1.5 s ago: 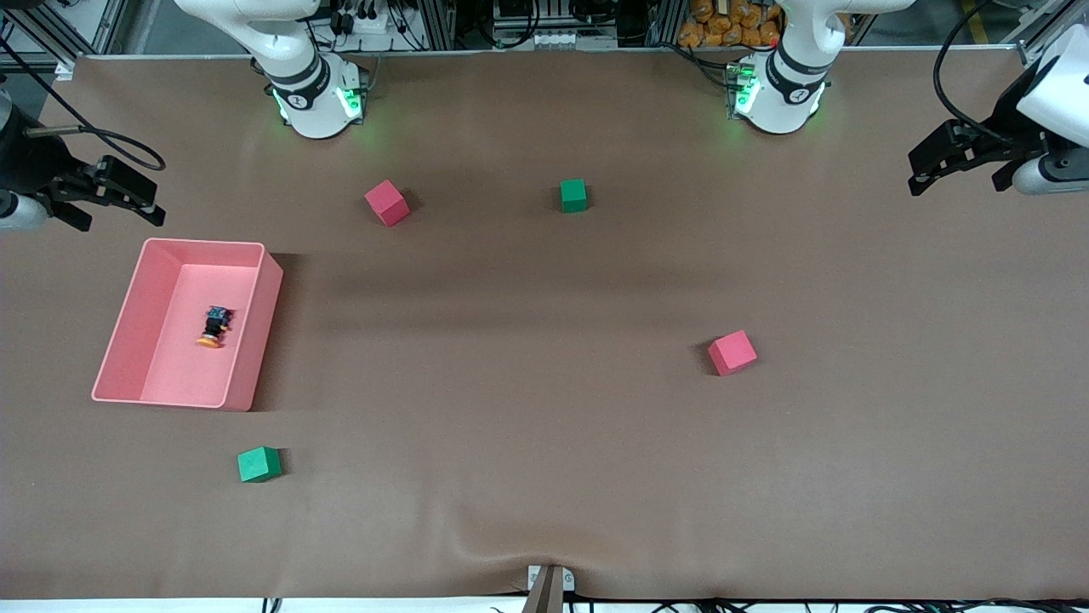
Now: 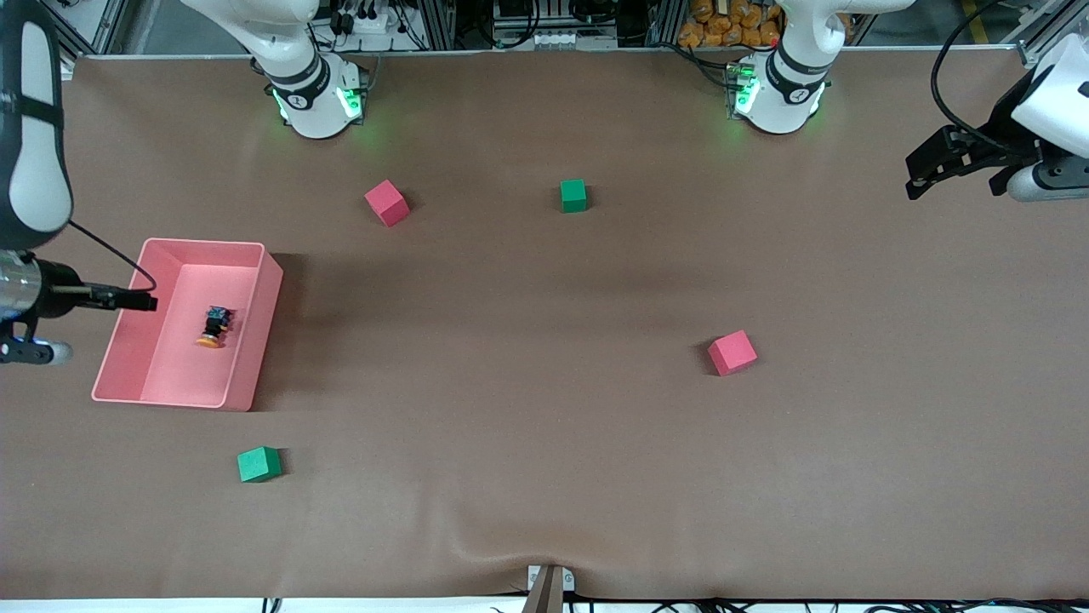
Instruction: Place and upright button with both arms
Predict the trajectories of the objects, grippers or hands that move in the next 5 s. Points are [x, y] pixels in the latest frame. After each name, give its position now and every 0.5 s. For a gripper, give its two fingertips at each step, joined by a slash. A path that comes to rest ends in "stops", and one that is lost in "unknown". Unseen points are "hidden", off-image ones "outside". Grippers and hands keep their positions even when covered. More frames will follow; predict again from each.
orange-capped black push button: [214, 325] [214, 325] [214, 325] [213, 325] [195, 327] [177, 329] [163, 332] [279, 341] [435, 350] [480, 339] [520, 327]
robot's left gripper: [913, 194]/[990, 189] [915, 197]/[992, 192] [917, 200]/[995, 195] [915, 200]/[992, 195] [912, 207]/[988, 202] [911, 207]/[988, 203] [875, 223]/[950, 222] [911, 241]/[985, 235] [953, 243]/[1027, 232] [966, 244]/[1040, 230] [947, 244]/[1020, 233]
robot's right gripper: [99, 298]/[152, 304] [140, 318]/[187, 324] [165, 332]/[207, 338] [183, 333]/[224, 338] [201, 333]/[219, 334] [190, 335]/[205, 335] [156, 341]/[173, 339] [268, 349]/[286, 349] [424, 360]/[442, 361] [514, 342]/[530, 341] [551, 325]/[566, 324]

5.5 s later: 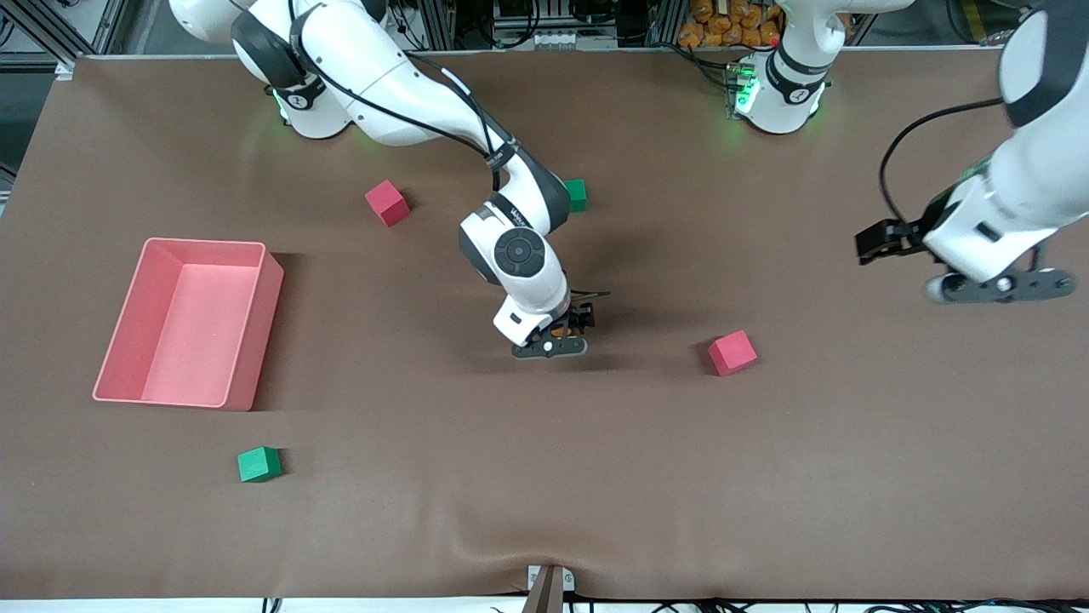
orange-capped black push button: [560, 315] [560, 315] [560, 315] hidden hidden hidden hidden hidden hidden [539, 344] [520, 358]
robot's left gripper: [863, 259]/[931, 256] [726, 266]/[784, 264] [619, 278]/[671, 276] [551, 305]/[599, 304] [536, 315]/[581, 314] [541, 315]/[580, 313] [545, 313]/[575, 312] [551, 312]/[571, 311] [548, 317]/[567, 315] [529, 334]/[550, 331] [508, 358]/[530, 354]
robot's right gripper: [542, 334]/[579, 330] [461, 356]/[510, 360] [282, 320]/[336, 342] [147, 277]/[209, 295] [110, 223]/[171, 243] [98, 207]/[160, 224] [82, 213]/[147, 227] [70, 215]/[138, 225] stops

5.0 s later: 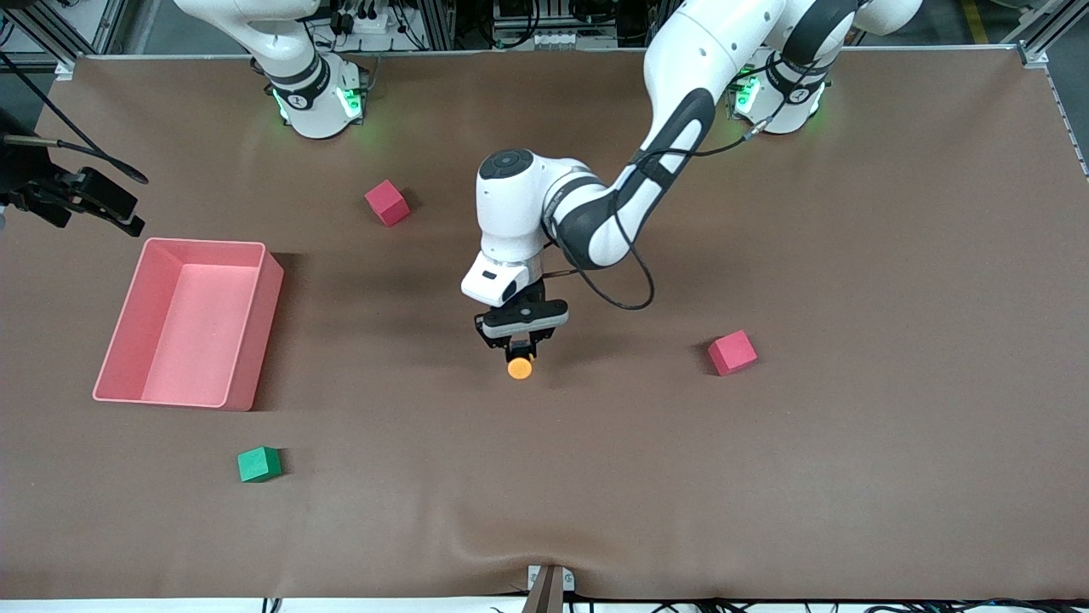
orange-capped black push button: [519, 359] [510, 359] [502, 353] stops
robot's left gripper: [508, 359]/[530, 355] [500, 362]/[520, 357] [494, 356]/[514, 354] [496, 357]/[518, 354] [471, 329]/[515, 325] [464, 310]/[506, 300] [459, 281]/[507, 267] [557, 301]/[616, 280] [693, 323]/[757, 302] [855, 268]/[928, 258] [899, 201]/[974, 194]

